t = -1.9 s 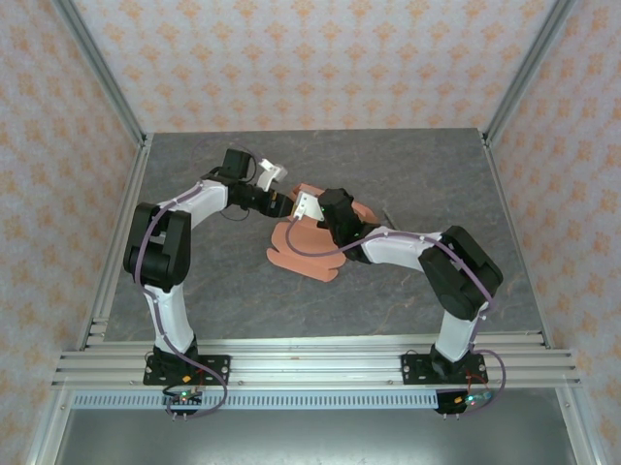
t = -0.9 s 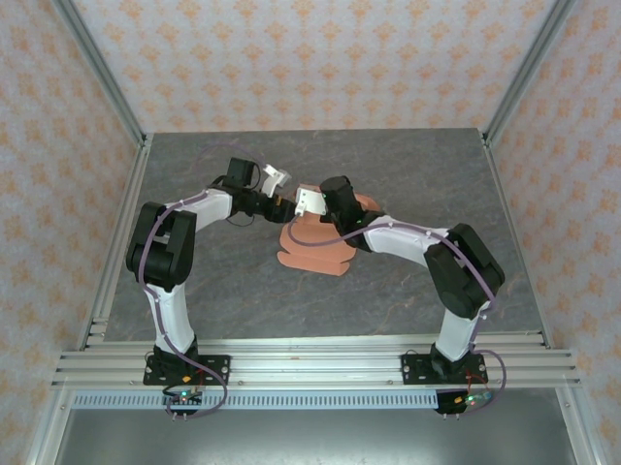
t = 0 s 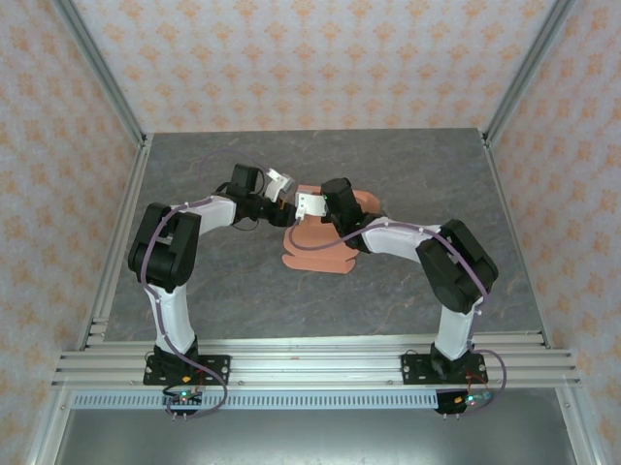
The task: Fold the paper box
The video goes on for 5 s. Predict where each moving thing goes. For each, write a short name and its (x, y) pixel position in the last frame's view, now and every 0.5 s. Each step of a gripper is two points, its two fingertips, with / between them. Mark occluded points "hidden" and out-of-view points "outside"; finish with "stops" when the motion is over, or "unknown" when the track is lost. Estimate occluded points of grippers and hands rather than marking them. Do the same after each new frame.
robot's left gripper: (295, 210)/(304, 216) (293, 212)/(303, 218) (293, 210)/(306, 217) (278, 210)/(295, 216) (261, 203)/(274, 203) (282, 205)/(292, 207) (287, 208)/(297, 211) (290, 207)/(300, 210) (293, 203)/(303, 208) stops

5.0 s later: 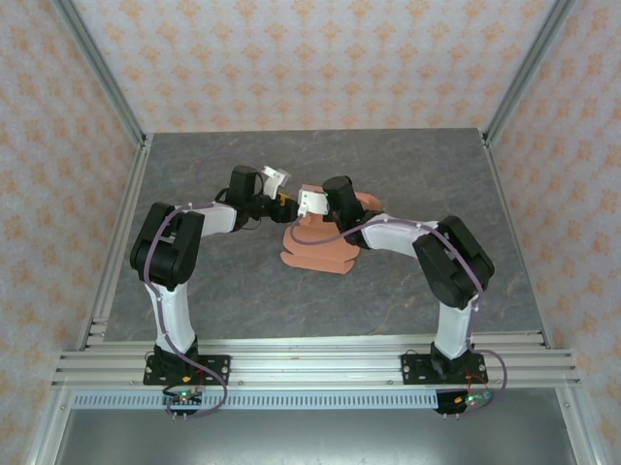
robot's left gripper: (294, 201)/(306, 208) (297, 202)/(308, 208) (300, 203)/(309, 207) (299, 204)/(308, 209) (299, 204)/(305, 207) (300, 202)/(305, 204) (299, 199)/(302, 200) stops

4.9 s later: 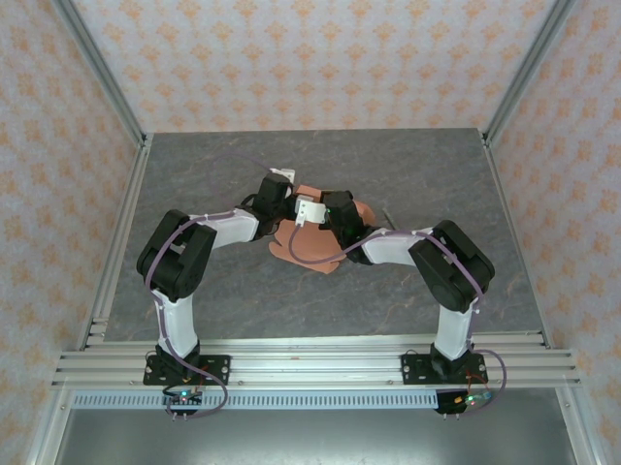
salmon-pink paper box: (317, 228) (312, 226) (307, 225) stops
robot's left gripper: (290, 199)/(299, 200) (295, 199)/(298, 199) (286, 197)/(287, 197) (276, 201)/(278, 201) stops
robot's right gripper: (323, 194)/(323, 194) (323, 193)/(323, 193) (323, 196)/(327, 185) (328, 184)/(351, 171) (315, 184)/(338, 185) (315, 188)/(334, 192) (315, 192)/(326, 197) (319, 192)/(324, 195) (335, 205)/(355, 214) (328, 229)/(349, 234) (323, 215)/(340, 218)

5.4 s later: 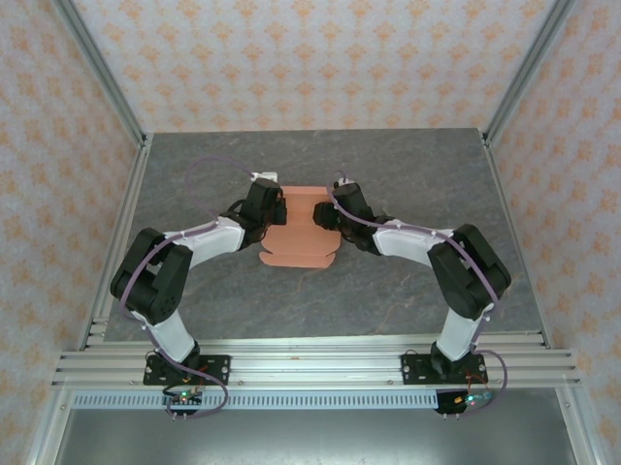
robot's right gripper: (318, 210)/(329, 212) (315, 217)/(323, 218) (339, 207)/(357, 204) (367, 193)/(380, 194) (343, 206)/(353, 205) (335, 214)/(345, 211) (328, 218)/(338, 214) (324, 212)/(333, 207) (318, 212)/(329, 204) (321, 204)/(330, 199) (326, 194)/(329, 193)

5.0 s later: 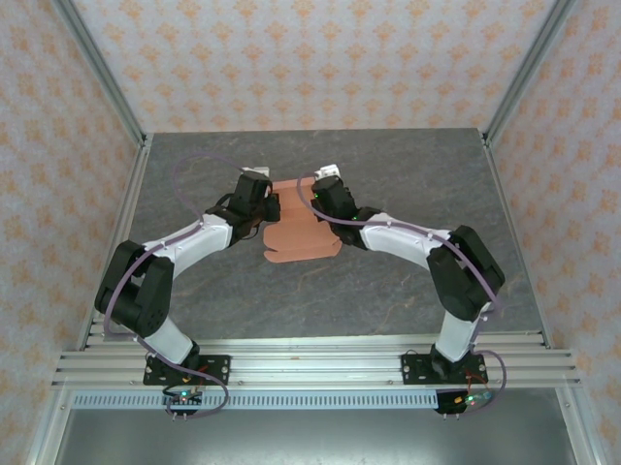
salmon-pink paper box: (300, 220) (299, 221) (298, 222) (297, 225) (291, 240) (284, 255) (287, 252) (292, 246) (292, 246) (292, 246) (300, 242)
robot's left gripper: (272, 201)/(273, 201) (274, 200)/(275, 200) (273, 201)/(274, 201) (269, 202)/(270, 202) (269, 218)/(270, 218) (263, 237)/(265, 237) (274, 225)/(279, 229) (281, 197)/(297, 208) (194, 202)/(211, 198) (248, 258)/(256, 254) (270, 240)/(277, 237)
robot's right gripper: (326, 194)/(329, 193) (331, 193)/(333, 192) (322, 198)/(334, 196) (311, 210)/(336, 205) (349, 190)/(374, 191) (344, 220)/(367, 222) (350, 232)/(374, 233) (336, 235)/(358, 236) (323, 234)/(343, 235) (332, 237)/(351, 235) (344, 248)/(359, 246)

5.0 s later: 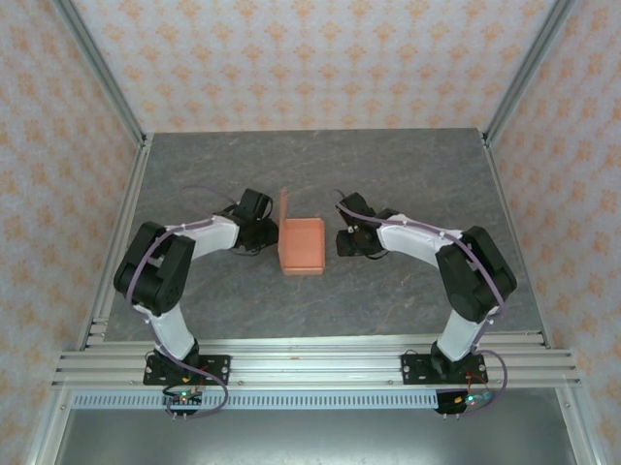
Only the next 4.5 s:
salmon-pink paper box: (300, 242) (305, 236) (308, 232) (308, 231) (314, 228) (323, 218) stops
robot's left gripper: (269, 240)/(276, 237) (291, 207)/(299, 205) (243, 229)/(257, 224) (268, 266)/(278, 262) (278, 256)/(287, 253) (281, 238)/(290, 234) (270, 236)/(282, 232) (262, 229)/(278, 224) (259, 229)/(275, 224) (257, 235)/(273, 230)
robot's right gripper: (344, 248)/(358, 246) (354, 244)/(370, 242) (342, 235)/(359, 234) (340, 228)/(357, 229) (338, 235)/(349, 236) (343, 233)/(356, 235) (373, 215)/(392, 221) (393, 219)/(410, 223) (390, 225)/(399, 227) (397, 231)/(399, 232)

